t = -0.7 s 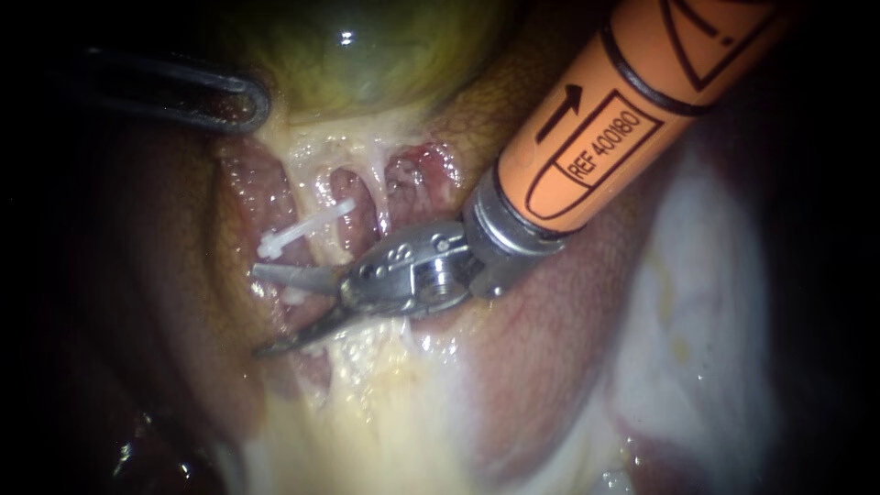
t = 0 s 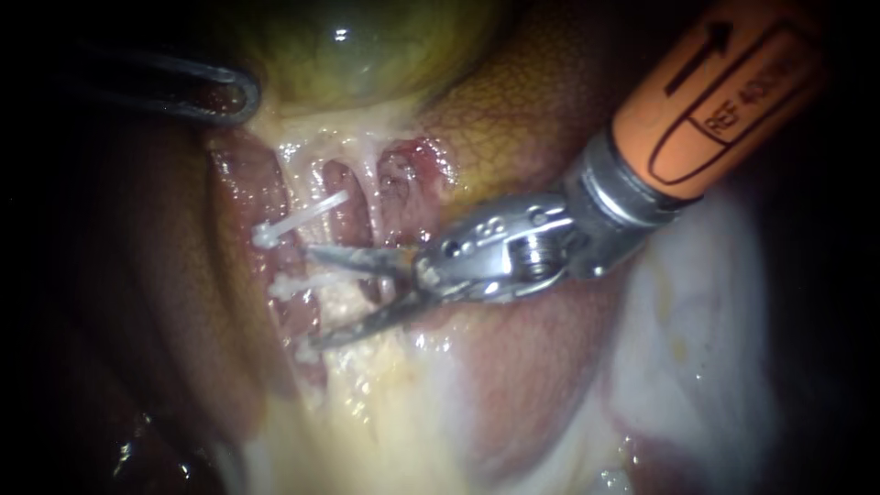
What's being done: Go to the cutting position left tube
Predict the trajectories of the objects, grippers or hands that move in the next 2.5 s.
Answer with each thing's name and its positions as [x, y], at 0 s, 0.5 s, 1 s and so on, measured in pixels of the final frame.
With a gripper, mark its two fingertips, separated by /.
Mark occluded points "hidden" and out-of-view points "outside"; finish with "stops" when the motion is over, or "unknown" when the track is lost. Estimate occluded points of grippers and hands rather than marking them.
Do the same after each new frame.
pale tube with white clips: [325, 257] [325, 257] [325, 257] [320, 258] [310, 259] [305, 260]
right gripper (curved scissors): [305, 253]/[311, 346] [332, 233]/[339, 317] [344, 216]/[353, 285] [299, 230]/[307, 293] [235, 246]/[260, 311] [205, 246]/[234, 312]

